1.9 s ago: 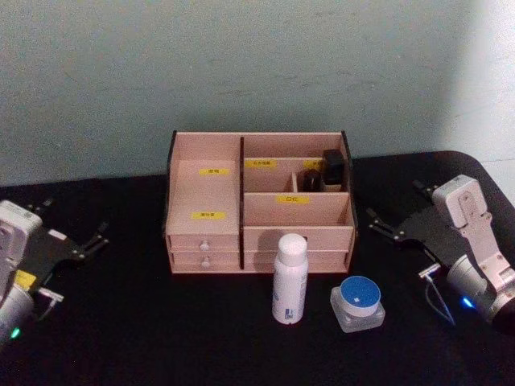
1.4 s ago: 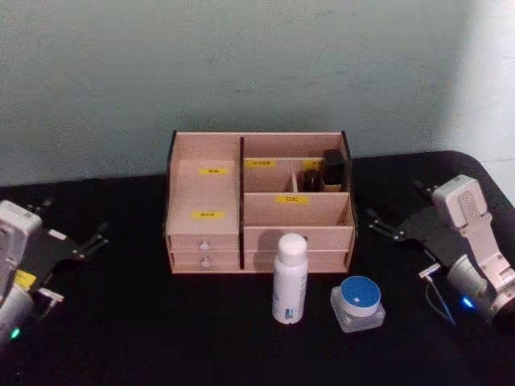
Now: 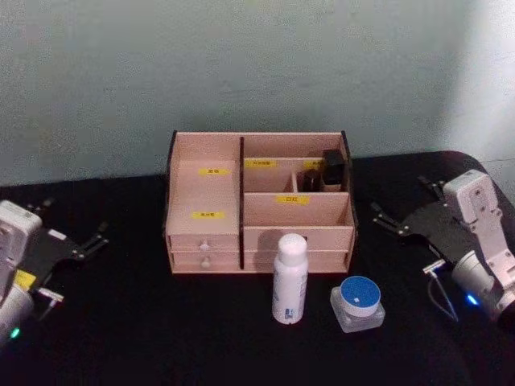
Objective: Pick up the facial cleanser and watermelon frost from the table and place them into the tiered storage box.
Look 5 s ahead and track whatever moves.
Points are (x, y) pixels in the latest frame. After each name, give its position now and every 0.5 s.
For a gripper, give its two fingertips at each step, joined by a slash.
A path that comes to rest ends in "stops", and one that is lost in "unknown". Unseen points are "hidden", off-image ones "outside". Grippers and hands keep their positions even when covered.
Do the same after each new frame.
robot's right gripper: (376, 206)/(420, 180) (377, 217)/(421, 184) (349, 264)/(384, 220) (319, 294)/(348, 247) (296, 300)/(323, 256) (277, 292)/(304, 250) (268, 289)/(296, 249) (269, 288)/(298, 248) (270, 288)/(298, 248) (273, 280)/(292, 254) (274, 279)/(291, 255)

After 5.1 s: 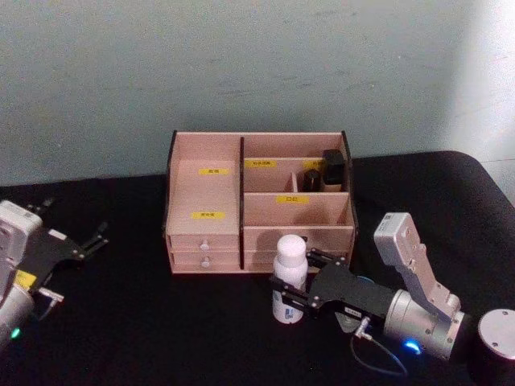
white cleanser bottle: (290, 281) (291, 272) (294, 227) (290, 183) (282, 158) (278, 152) (277, 158) (277, 164) (277, 166) stops
robot's right gripper: (274, 279)/(291, 255) (275, 276)/(292, 252) (280, 234)/(298, 211) (273, 166)/(295, 147) (263, 148)/(285, 130) (264, 140)/(286, 124) (262, 152)/(283, 137) (262, 160)/(283, 145) (262, 160)/(283, 145) (257, 164)/(289, 141) (258, 162)/(294, 135)

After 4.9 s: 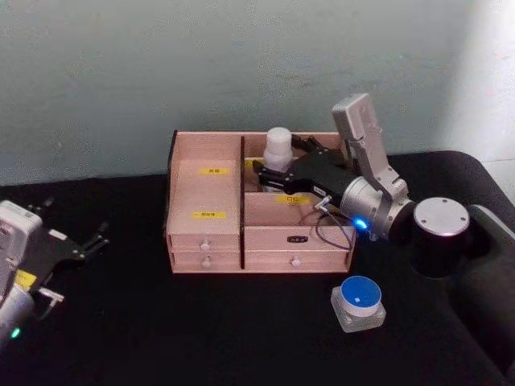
robot's right gripper: (256, 164)/(291, 139) (276, 163)/(312, 134) (318, 216)/(351, 178) (346, 273)/(375, 233) (348, 300)/(377, 263) (347, 303)/(377, 268) (346, 307)/(375, 273) (344, 309)/(373, 275) stops

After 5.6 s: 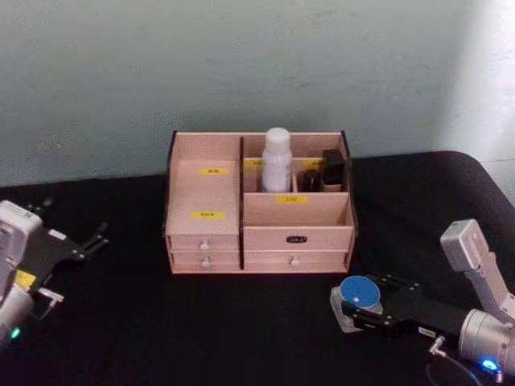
clear jar with blue lid: (357, 305) (355, 306) (349, 305) (324, 294) (283, 265) (252, 229) (230, 198) (218, 186) (214, 186) (210, 185) (209, 187)
robot's right gripper: (346, 304)/(367, 281) (346, 304)/(367, 281) (339, 307)/(358, 281) (319, 298)/(336, 270) (274, 268)/(291, 238) (242, 230)/(261, 204) (218, 195)/(239, 171) (201, 184)/(224, 162) (196, 182)/(220, 164) stops

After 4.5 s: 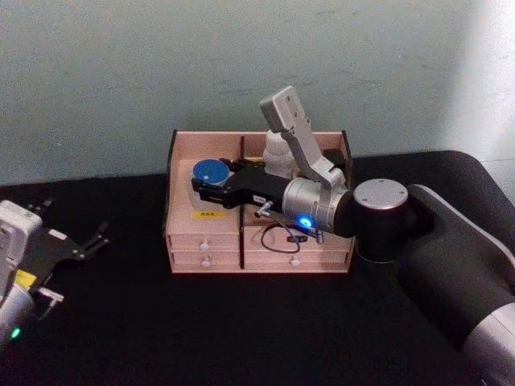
robot's right gripper: (197, 182)/(221, 164) (194, 184)/(222, 162) (192, 186)/(225, 160) (213, 189)/(245, 158) (290, 232)/(320, 194) (396, 172)/(445, 154) (390, 201)/(438, 185) stops

